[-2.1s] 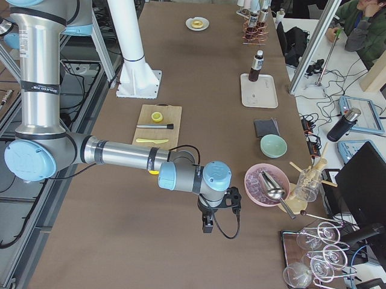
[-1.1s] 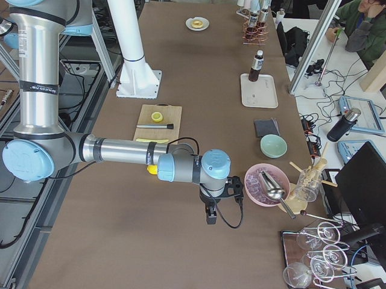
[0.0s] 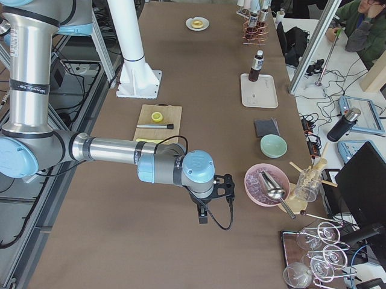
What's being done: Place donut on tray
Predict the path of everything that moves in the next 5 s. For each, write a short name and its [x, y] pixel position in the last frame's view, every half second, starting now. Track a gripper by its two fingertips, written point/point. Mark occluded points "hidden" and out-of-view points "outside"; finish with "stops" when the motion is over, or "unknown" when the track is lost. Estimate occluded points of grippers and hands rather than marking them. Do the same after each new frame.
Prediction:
white plate: [197, 23] [197, 23] [197, 23] [197, 24] [197, 24] [197, 24] [198, 25] [201, 26] [205, 28] [206, 36] [205, 50]
glazed yellow donut: [197, 24] [197, 24] [197, 24] [197, 24] [197, 24] [197, 25] [198, 25] [201, 26] [205, 28] [206, 36] [204, 50]
robot's left gripper: outside [214, 4]/[211, 9] [206, 11]/[203, 14] [203, 16]/[201, 17] [202, 19]/[200, 20] [200, 20]/[199, 21] [201, 20]/[201, 20] [206, 17]/[206, 17] [207, 22]/[207, 22] [208, 28]/[208, 28] [206, 44]/[206, 44]
robot's right gripper: [202, 193]/[204, 216] [208, 181]/[210, 203] [212, 175]/[214, 195] [212, 175]/[214, 195] [213, 176]/[214, 196] [212, 177]/[213, 197] [212, 177]/[213, 197] [217, 169]/[218, 188] [224, 138]/[222, 156] [222, 110]/[219, 125] [212, 84]/[207, 98]

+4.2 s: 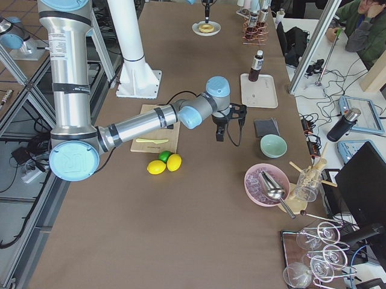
white plate: [206, 28] [205, 43] [204, 57] [203, 70] [203, 69] [203, 69] [203, 68] [206, 68] [213, 70] [225, 75] [240, 81]
glazed yellow donut: [206, 28] [205, 43] [203, 57] [202, 70] [202, 70] [202, 69] [202, 69] [205, 69] [212, 71] [224, 75] [239, 82]
robot's left gripper: [206, 25]/[206, 25] [209, 33]/[209, 33] [201, 52]/[201, 52] [197, 60]/[197, 60] [197, 60]/[197, 60] [197, 60]/[197, 60] [197, 59]/[197, 59] [197, 57]/[197, 58] [204, 45]/[204, 48] [212, 33]/[211, 36] [212, 28]/[210, 32]
robot's right gripper: [224, 124]/[222, 140] [219, 97]/[215, 112] [205, 76]/[200, 90] [197, 73]/[192, 85] [195, 74]/[190, 84] [193, 78]/[191, 82] [192, 78]/[192, 79] [193, 77]/[193, 78] [197, 79]/[197, 79] [219, 84]/[218, 84] [243, 92]/[243, 92]

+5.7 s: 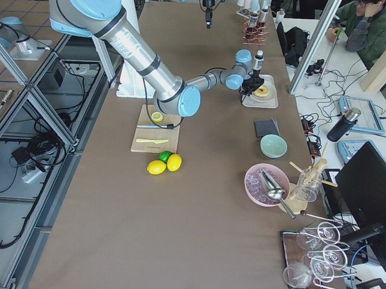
robot's left gripper: [210, 27]/[208, 30] [210, 27]/[208, 31] [216, 17]/[213, 21] [227, 1]/[223, 6] outside/[222, 0] outside stops
robot's right gripper: [250, 95]/[249, 96] [255, 89]/[247, 98] [253, 99]/[247, 110] [241, 134]/[239, 150] [223, 190]/[226, 212] [218, 205]/[220, 228] [217, 205]/[220, 229] [213, 212]/[216, 236] [212, 214]/[215, 238] [213, 209]/[216, 232] [212, 210]/[215, 234]

